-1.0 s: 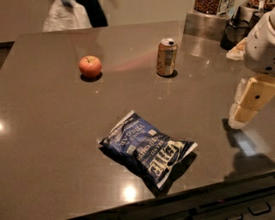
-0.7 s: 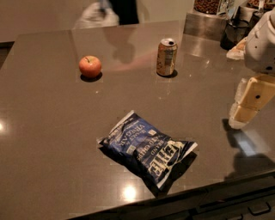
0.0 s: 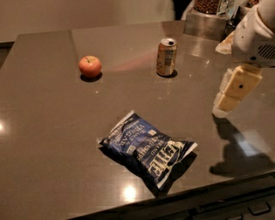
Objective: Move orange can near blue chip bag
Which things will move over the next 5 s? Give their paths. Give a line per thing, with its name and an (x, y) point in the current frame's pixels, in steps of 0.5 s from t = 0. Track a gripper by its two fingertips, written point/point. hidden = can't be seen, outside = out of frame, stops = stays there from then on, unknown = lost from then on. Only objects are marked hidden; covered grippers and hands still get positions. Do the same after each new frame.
orange can: (167, 57) (167, 57) (167, 57) (167, 57) (167, 57) (167, 57) (167, 57) (164, 58) (165, 58) (166, 68) (166, 78)
robot gripper: (218, 115)/(217, 49) (199, 98)/(211, 44) (180, 81)/(205, 39) (171, 74)/(200, 37) (163, 67)/(194, 35) (156, 64)/(185, 36) (152, 60)/(177, 39) (156, 56)/(162, 43) (158, 56)/(166, 44) (158, 67)/(166, 53) (159, 78)/(166, 61)

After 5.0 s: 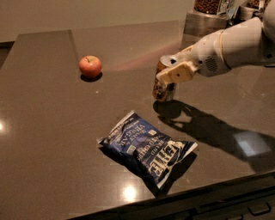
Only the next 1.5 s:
orange can: (166, 78) (165, 90) (162, 97) (159, 101)
robot gripper: (159, 78)/(166, 61) (157, 90)/(165, 73) (154, 98)/(162, 79) (152, 103)/(160, 84)

